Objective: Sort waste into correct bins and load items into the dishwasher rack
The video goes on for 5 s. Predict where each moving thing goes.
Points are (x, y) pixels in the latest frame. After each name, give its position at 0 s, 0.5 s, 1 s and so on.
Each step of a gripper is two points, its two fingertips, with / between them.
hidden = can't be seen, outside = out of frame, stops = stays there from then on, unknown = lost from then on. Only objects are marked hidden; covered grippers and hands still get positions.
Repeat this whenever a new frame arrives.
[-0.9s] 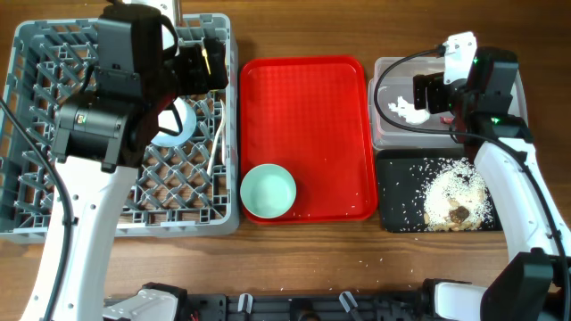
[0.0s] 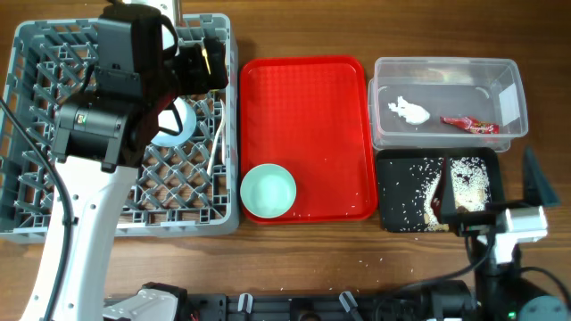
robot's left gripper: (166, 53)/(221, 49) (166, 53)/(221, 49) (166, 53)/(221, 49) (166, 53)/(221, 49) (129, 63)/(194, 60) (127, 181)/(181, 184) (138, 157)/(187, 159) (144, 172)/(188, 166) (152, 169)/(199, 170) stops
robot's right gripper: (448, 155)/(523, 146) (400, 165)/(448, 158) stops

